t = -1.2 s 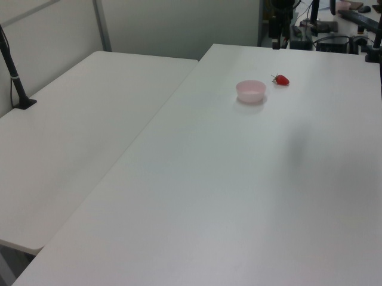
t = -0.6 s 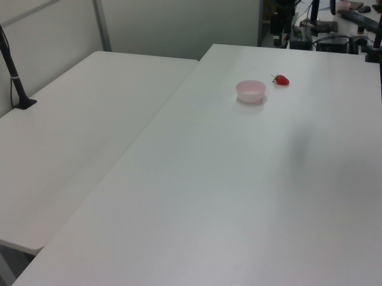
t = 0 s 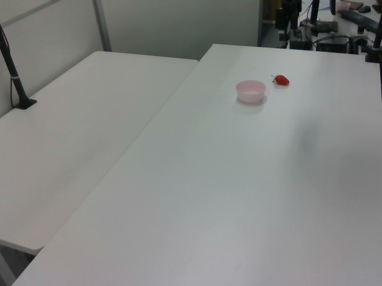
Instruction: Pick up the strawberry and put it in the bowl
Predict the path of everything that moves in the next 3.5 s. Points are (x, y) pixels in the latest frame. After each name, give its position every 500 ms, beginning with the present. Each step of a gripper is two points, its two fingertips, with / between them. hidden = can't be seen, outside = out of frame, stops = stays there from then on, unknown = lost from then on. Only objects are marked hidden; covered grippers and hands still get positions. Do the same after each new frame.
red strawberry: (281, 80) (281, 80) (281, 80) (281, 80) (281, 80) (279, 76) (266, 65) (251, 76)
black robot gripper: (283, 40)/(294, 30) (290, 32)/(302, 23) (287, 45)/(299, 36) (281, 69)/(292, 60) (277, 80)/(285, 72) (273, 80)/(281, 74) (260, 68)/(269, 63) (245, 78)/(254, 72)

